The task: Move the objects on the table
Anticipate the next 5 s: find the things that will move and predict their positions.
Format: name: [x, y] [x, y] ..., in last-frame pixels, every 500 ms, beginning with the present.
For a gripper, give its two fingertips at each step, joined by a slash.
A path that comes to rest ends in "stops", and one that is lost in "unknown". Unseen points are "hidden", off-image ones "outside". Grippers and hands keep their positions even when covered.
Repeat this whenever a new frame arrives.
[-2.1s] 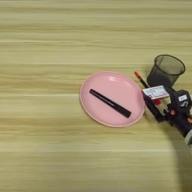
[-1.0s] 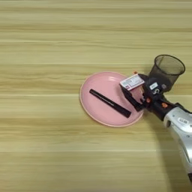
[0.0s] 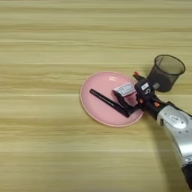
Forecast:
small white and red box: [124, 90] [125, 90] [125, 91] [124, 91] [124, 91] [124, 91] [124, 91] [118, 91] [113, 90] [114, 88] [113, 88]
black marker: [111, 104] [111, 104] [111, 104] [111, 104] [111, 104] [111, 104] [110, 105] [108, 106] [107, 103] [107, 96] [108, 87]
pink plate: [112, 99] [112, 99] [112, 99] [112, 99] [112, 99] [113, 99] [113, 99] [109, 102] [107, 104] stops
black robot gripper: [112, 90]/[133, 75] [112, 89]/[133, 73] [112, 92]/[134, 75] [112, 99]/[133, 81] [112, 107]/[132, 88] [112, 109]/[131, 90] [112, 110]/[129, 93] [114, 110]/[127, 96] [117, 109]/[126, 99] [118, 108]/[124, 101] [119, 103]/[124, 98]

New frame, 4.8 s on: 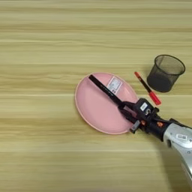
small white and red box: [114, 86] [111, 91] stops
black marker: [107, 92] [110, 80] [117, 70] [148, 61] [173, 60] [189, 67] [190, 78] [190, 87] [189, 86] [186, 89] [184, 92]
black robot gripper: [118, 107]/[122, 102] [121, 97]/[125, 92] [127, 87]/[132, 82] [157, 81]/[163, 76] [180, 82]/[184, 76] outside outside outside [190, 104]/[190, 99] [188, 104]/[190, 98] [184, 102]/[190, 94]

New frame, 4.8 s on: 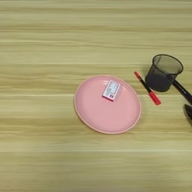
small white and red box: [111, 91] [111, 91] [111, 91] [111, 91] [111, 91] [111, 91] [109, 88] [106, 85] [104, 82] [104, 79] [103, 78]
pink plate: [108, 104] [108, 104] [108, 104] [108, 104] [108, 104] [108, 104] [105, 101] [101, 96] [100, 92] [99, 89] [99, 88]
black robot gripper: [185, 104]/[190, 96] [182, 100]/[190, 90] [179, 95]/[190, 83] [166, 99]/[189, 86] [149, 115]/[173, 99] [132, 138]/[150, 117] [119, 139]/[137, 119] [111, 126]/[131, 111] [106, 124]/[126, 109] [105, 130]/[123, 111] [115, 123]/[134, 103]

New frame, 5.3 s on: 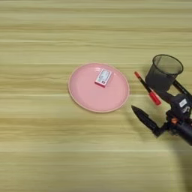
black marker: [184, 92] [184, 92] [184, 92] [184, 92] [184, 92] [184, 92] [182, 91] [179, 89] [182, 88] [188, 88] [190, 88]
black robot gripper: [131, 105]/[154, 89] [158, 105]/[183, 93] [169, 98]/[190, 86] [174, 97]/[190, 86] [173, 97]/[190, 87] [175, 97]/[190, 88] [177, 96]/[190, 92] [178, 96]/[187, 94] outside outside outside

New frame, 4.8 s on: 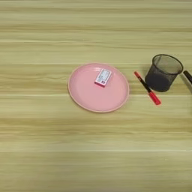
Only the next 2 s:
black marker: [190, 88] hidden hidden hidden [186, 61]

